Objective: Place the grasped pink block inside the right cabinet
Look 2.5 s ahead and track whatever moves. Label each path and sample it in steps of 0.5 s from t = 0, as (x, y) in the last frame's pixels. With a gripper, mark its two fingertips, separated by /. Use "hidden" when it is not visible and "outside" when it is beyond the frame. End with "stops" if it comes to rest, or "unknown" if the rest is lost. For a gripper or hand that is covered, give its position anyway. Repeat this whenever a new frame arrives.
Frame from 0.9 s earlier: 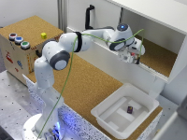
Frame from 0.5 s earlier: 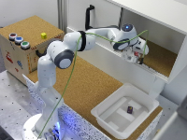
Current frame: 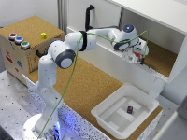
gripper: (140, 54)/(134, 52) (140, 55)/(130, 52) (131, 58)/(120, 55) (114, 62)/(104, 59) (106, 64)/(96, 60) (106, 64)/(95, 60)

